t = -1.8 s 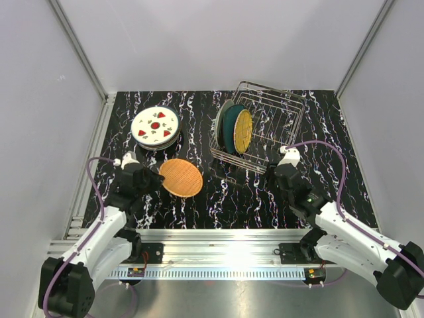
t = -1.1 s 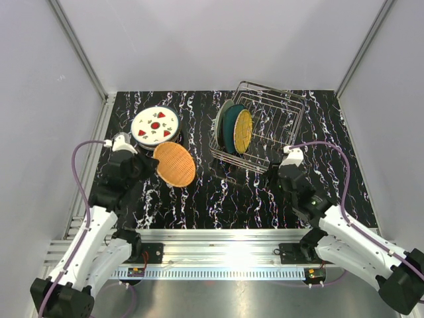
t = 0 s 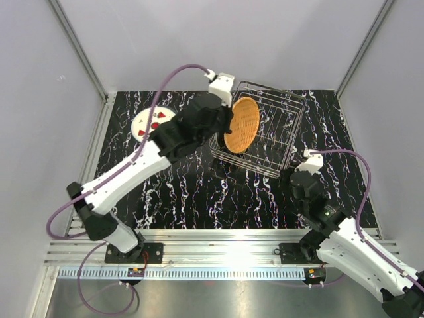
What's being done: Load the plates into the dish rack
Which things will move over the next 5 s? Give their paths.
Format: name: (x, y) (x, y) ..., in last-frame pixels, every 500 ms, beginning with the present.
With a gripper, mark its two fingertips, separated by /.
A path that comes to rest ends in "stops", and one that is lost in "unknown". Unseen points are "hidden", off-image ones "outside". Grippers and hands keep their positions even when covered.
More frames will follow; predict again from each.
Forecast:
orange woven plate: (242, 125) (250, 129) hidden hidden hidden hidden (249, 133) stops
robot's left gripper: (230, 113)/(231, 113) (247, 116)/(247, 117) (251, 113)/(251, 113) (250, 116)/(250, 117) (249, 115)/(249, 115) (249, 119)/(250, 120) (240, 123)/(245, 125) (237, 110)/(250, 115) (167, 113)/(182, 110) (133, 140)/(142, 129) (134, 144)/(140, 136)
robot's right gripper: (282, 171)/(283, 171) (283, 170)/(284, 171) (283, 170)/(284, 171) (282, 171)/(284, 171) (282, 171)/(283, 172) (282, 171)/(283, 172) (281, 171)/(283, 172) (281, 171)/(283, 172) (277, 172)/(280, 172) (275, 172)/(276, 173) (274, 173)/(275, 173)

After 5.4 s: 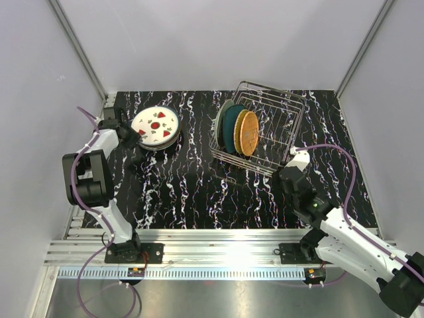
white watermelon-pattern plate: (155, 125) (154, 126) (152, 129) (151, 131) (150, 134) (151, 135) (152, 136) (153, 137) (153, 138) (155, 138) (157, 137)
robot's left gripper: (137, 144)/(140, 140) (138, 141)/(138, 141) (134, 142)/(135, 141) (132, 137)/(132, 136) (131, 141)/(131, 141) (130, 141)/(130, 140) (132, 144)/(132, 143) (133, 147)/(133, 146) (133, 148)/(133, 147) (134, 147)/(135, 147) (137, 146)/(137, 146)
robot's right gripper: (273, 174)/(275, 174) (273, 174)/(275, 174) (274, 173)/(275, 173) (261, 174)/(267, 174) (245, 181)/(253, 179) (216, 180)/(226, 175) (184, 153)/(198, 153) (170, 151)/(186, 154) (163, 151)/(180, 155) (157, 146)/(174, 150) (162, 145)/(175, 149)

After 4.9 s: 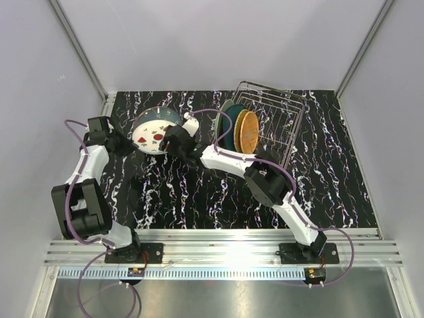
white watermelon-pattern plate: (157, 137) (157, 137) (158, 134) (160, 122) (163, 116) (165, 118) (164, 121) (163, 123) (164, 116) stops
robot's left gripper: (137, 146)/(137, 146) (138, 151)/(139, 151) (139, 152)/(140, 151) (145, 140)/(145, 140) (147, 136)/(149, 135) (147, 136)/(152, 131) (145, 139)/(154, 131) (145, 134)/(150, 128) (147, 124)/(149, 120) (150, 121)/(150, 120) (151, 123)/(151, 122)
robot's right gripper: (162, 145)/(175, 150) (168, 144)/(175, 146) (170, 141)/(174, 143) (173, 126)/(176, 127) (177, 123)/(179, 124) (180, 124)/(181, 125) (178, 123)/(180, 124) (180, 128)/(181, 129) (182, 123)/(183, 124) (180, 122)/(181, 123) (178, 120)/(183, 127)

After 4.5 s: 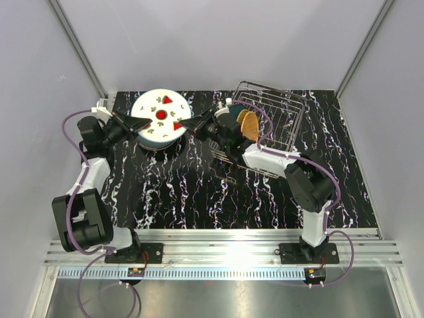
white watermelon-pattern plate: (161, 115) (161, 117) (161, 121) (176, 126) (211, 128) (242, 128) (250, 127) (252, 127) (253, 127) (254, 130) (255, 132)
robot's left gripper: (150, 121)/(150, 120) (151, 123)/(151, 122) (146, 126)/(146, 125) (158, 129)/(160, 128) (203, 126)/(205, 126) (237, 127)/(239, 127) (243, 121)/(246, 122) (246, 120)/(248, 121) (247, 122)/(249, 123) (249, 123)/(251, 124) (249, 127)/(252, 128)
robot's right gripper: (180, 123)/(181, 124) (178, 120)/(183, 127) (191, 125)/(198, 130) (241, 143)/(241, 143) (285, 157)/(290, 158) (301, 161)/(308, 164) stops

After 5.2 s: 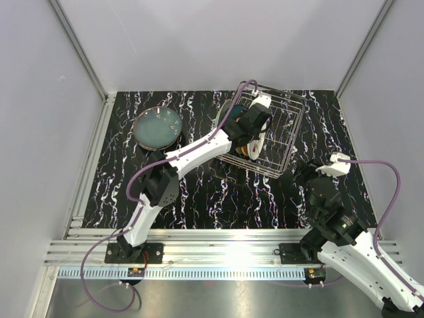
grey-blue glazed plate: (158, 127) (158, 127) (158, 127) (158, 127) (158, 127) (158, 127) (157, 128) (156, 130) (155, 131) (153, 133) (150, 135)
robot's left gripper: (249, 128)/(253, 129) (247, 126)/(254, 128) (239, 114)/(253, 118) (177, 113)/(196, 113) (146, 147)/(156, 137) (150, 154)/(157, 142) (154, 149)/(157, 144) (153, 147)/(154, 145) (145, 146)/(146, 145) (138, 147)/(138, 146) (131, 147)/(132, 147)
robot's right gripper: (299, 159)/(305, 162) (299, 159)/(305, 162) (297, 160)/(303, 162) (296, 160)/(302, 162) (295, 161)/(298, 162) (293, 161)/(296, 162) (292, 161)/(295, 162) (288, 161)/(292, 162) (250, 158)/(258, 158) (202, 155)/(214, 152) (171, 143)/(187, 143)

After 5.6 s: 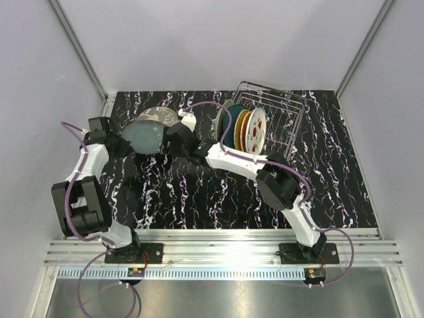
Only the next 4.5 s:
grey-blue glazed plate: (146, 137) (150, 137) (153, 135) (154, 135) (155, 134) (157, 132) (164, 129) (168, 126) (183, 106) (219, 121)
robot's left gripper: (132, 150)/(132, 149) (136, 151)/(136, 150) (139, 149)/(139, 149) (142, 150)/(142, 149) (144, 152)/(144, 151) (148, 150)/(148, 150) (154, 149)/(154, 149) (135, 139)/(143, 132) (124, 136)/(134, 127) (145, 124)/(153, 116)
robot's right gripper: (162, 148)/(179, 149) (166, 145)/(181, 148) (164, 146)/(177, 149) (170, 143)/(175, 145) (173, 140)/(175, 141) (175, 135)/(177, 136) (182, 127)/(183, 127) (183, 124)/(184, 124) (187, 105)/(188, 106) (264, 107)/(265, 108)

